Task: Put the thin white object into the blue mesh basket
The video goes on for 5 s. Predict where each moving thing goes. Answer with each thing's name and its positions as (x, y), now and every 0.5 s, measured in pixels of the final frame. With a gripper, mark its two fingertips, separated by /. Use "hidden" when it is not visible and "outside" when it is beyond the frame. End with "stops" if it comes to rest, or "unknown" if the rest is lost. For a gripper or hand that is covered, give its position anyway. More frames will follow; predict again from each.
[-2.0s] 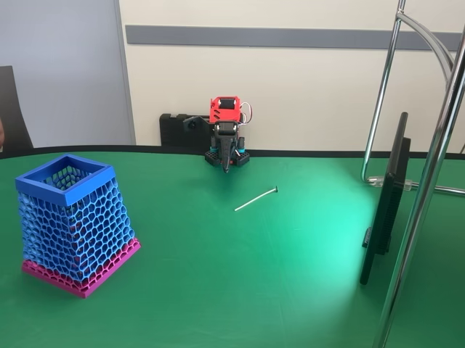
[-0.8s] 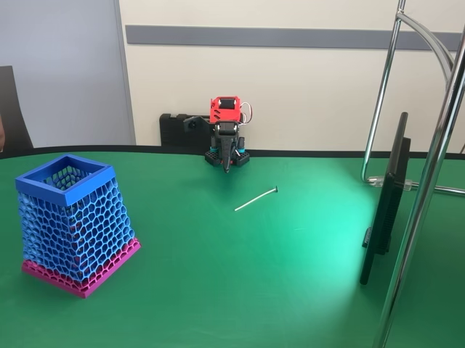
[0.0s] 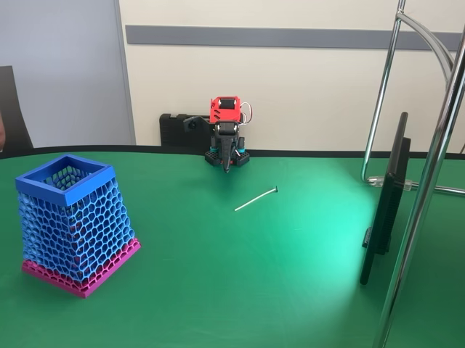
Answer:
gripper: (227, 174)/(227, 174) (230, 164)/(230, 164) (251, 159)/(251, 159) (259, 169)/(259, 169) (263, 174)/(264, 175) (267, 181)/(269, 182) (270, 185)/(272, 187) (271, 187)/(274, 189) (272, 188)/(274, 190) stops

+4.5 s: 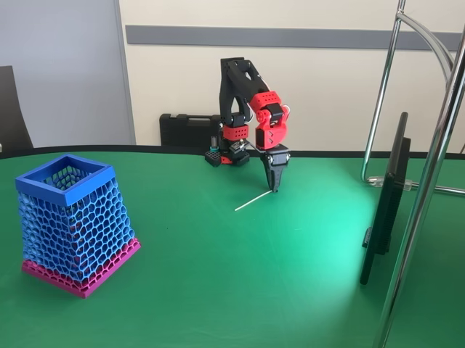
thin white wick with metal tab: (256, 199) (255, 198) (253, 197) (250, 194) (245, 185) (224, 164) (177, 133) (131, 103) (102, 104) (97, 124) (79, 126)
gripper: (272, 190)/(274, 192) (271, 191)/(272, 193) (271, 191)/(272, 192) (269, 188)/(270, 189) (268, 181)/(269, 182) (254, 163)/(254, 163) (207, 132)/(207, 131) (155, 106)/(154, 104) (123, 109)/(121, 106) (123, 125)/(119, 122) (93, 123)/(87, 117)

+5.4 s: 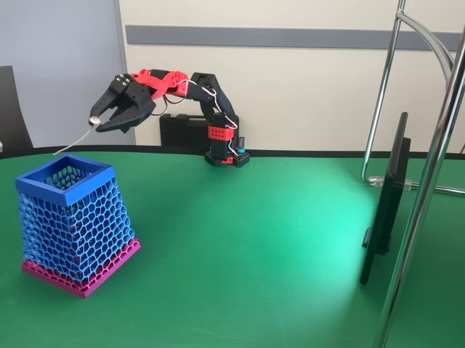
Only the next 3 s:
thin white wick with metal tab: (78, 138) (92, 159) hidden hidden hidden hidden hidden
gripper: (95, 131)/(88, 126) (99, 147)/(90, 143) (92, 141)/(61, 126) (124, 112)/(110, 105) (201, 79)/(201, 79) (233, 104)/(233, 104) (219, 161)/(219, 161)

